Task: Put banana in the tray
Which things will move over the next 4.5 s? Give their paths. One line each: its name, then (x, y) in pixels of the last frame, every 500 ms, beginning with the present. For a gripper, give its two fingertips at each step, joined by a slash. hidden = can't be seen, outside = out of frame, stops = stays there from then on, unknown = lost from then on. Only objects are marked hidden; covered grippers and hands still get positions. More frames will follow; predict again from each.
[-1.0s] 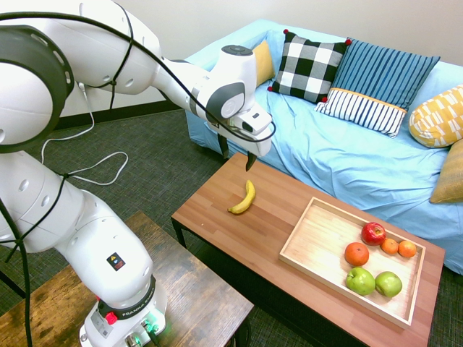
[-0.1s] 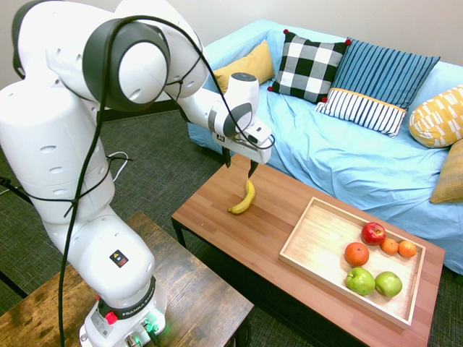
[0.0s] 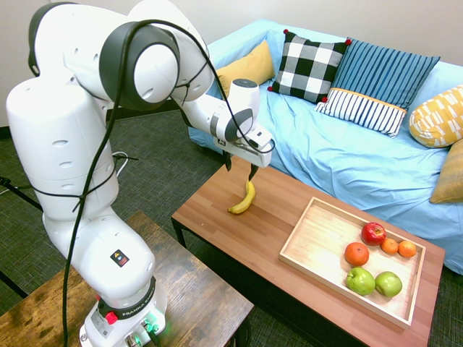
yellow banana: (245, 200) (245, 200) (245, 200) (245, 200) (245, 200) (251, 200) (281, 200) (309, 205) (323, 226) (320, 240)
gripper: (251, 179)/(232, 170) (254, 198)/(236, 189) (256, 206)/(239, 197) (256, 208)/(240, 198) (255, 207)/(243, 200) (255, 200)/(249, 196) (279, 188)/(275, 185) (320, 207)/(316, 204) (334, 233)/(330, 229) (329, 246)/(325, 242)

